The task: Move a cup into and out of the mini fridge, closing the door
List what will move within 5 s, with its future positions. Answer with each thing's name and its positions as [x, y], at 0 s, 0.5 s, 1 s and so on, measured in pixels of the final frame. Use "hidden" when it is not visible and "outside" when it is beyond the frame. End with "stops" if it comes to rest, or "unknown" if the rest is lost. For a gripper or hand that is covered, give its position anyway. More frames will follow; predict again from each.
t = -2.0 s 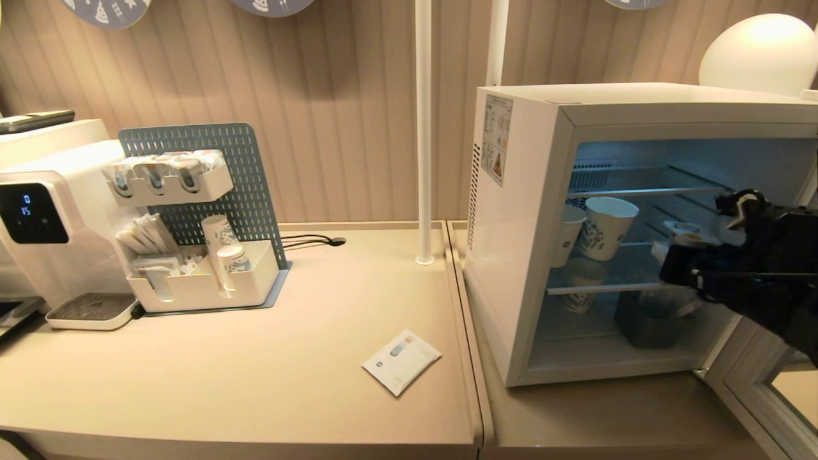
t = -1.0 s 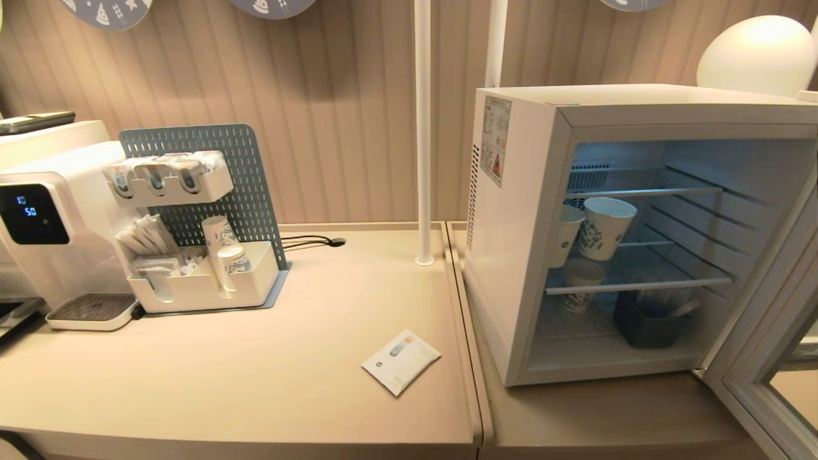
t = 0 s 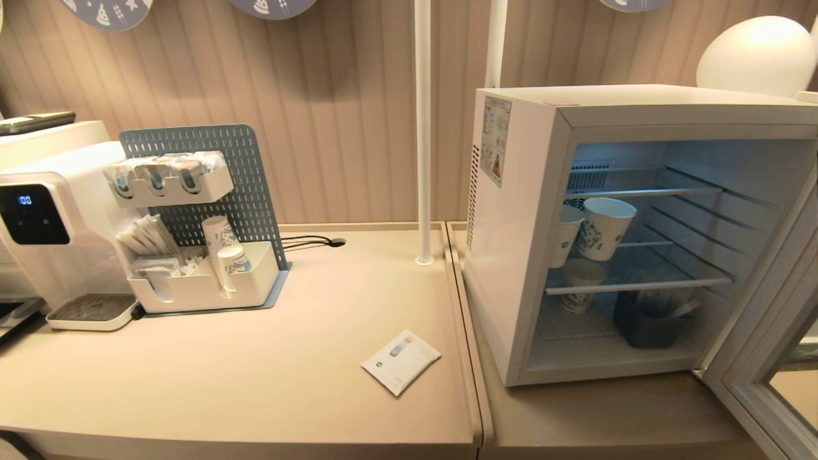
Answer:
mini fridge door with glass window: [785, 342] [785, 342] [788, 354] stops
robot's right gripper: outside outside outside outside outside outside outside [766, 10] [702, 60] [670, 89] [662, 101]

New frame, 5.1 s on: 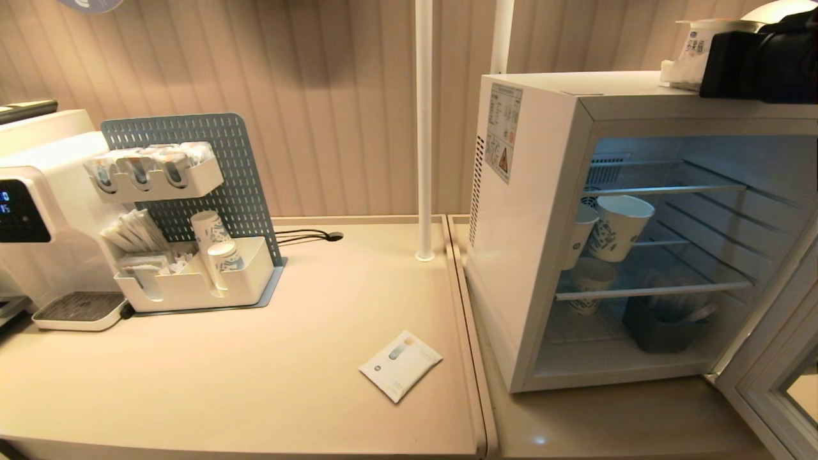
white and orange yogurt cup: [709, 55] [712, 54] [715, 53] [716, 52] [716, 52] [716, 52] [716, 52] [716, 52] [708, 52] [671, 52] [618, 50]
mini fridge door with glass window: [790, 358] [790, 358] [790, 358] [790, 358] [790, 358] [790, 358] [790, 358] [790, 358] [788, 351] [780, 317] [763, 269]
robot's right gripper: [663, 102] [668, 100] [699, 88] [769, 87] outside stops

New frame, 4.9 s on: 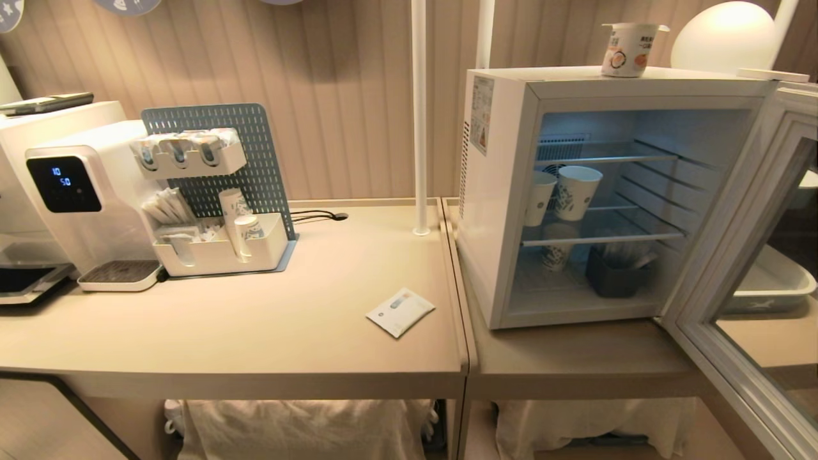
white and orange yogurt cup: [629, 50] [590, 50] [564, 50] [542, 50] [512, 50] [485, 51] [464, 52] [452, 50] [416, 51] [388, 52] [382, 52]
mini fridge door with glass window: [769, 279] [748, 246] [728, 230] [706, 225] [683, 222] [661, 221] [642, 223] [636, 231] [608, 234] [576, 235] [568, 235]

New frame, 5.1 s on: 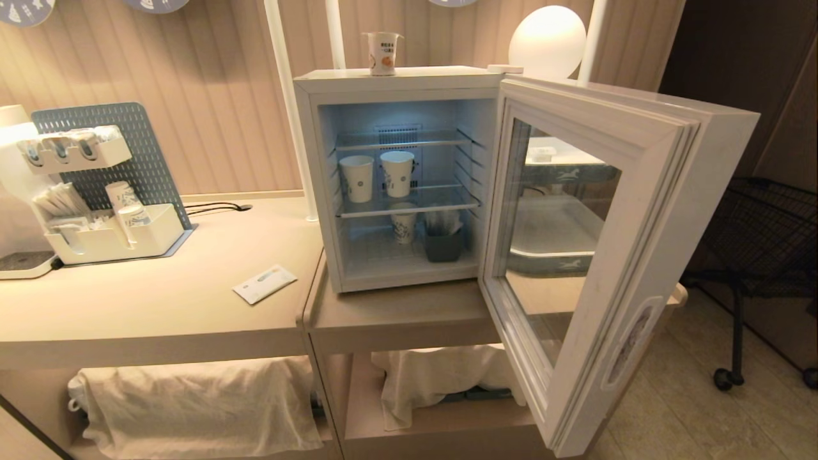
mini fridge door with glass window: [569, 235] [571, 235] [521, 229] [467, 222] [419, 213] [411, 197] stops
robot's right gripper: outside [696, 281] [599, 307] [489, 248] [422, 203] [408, 225] [423, 226] [473, 186] outside outside outside

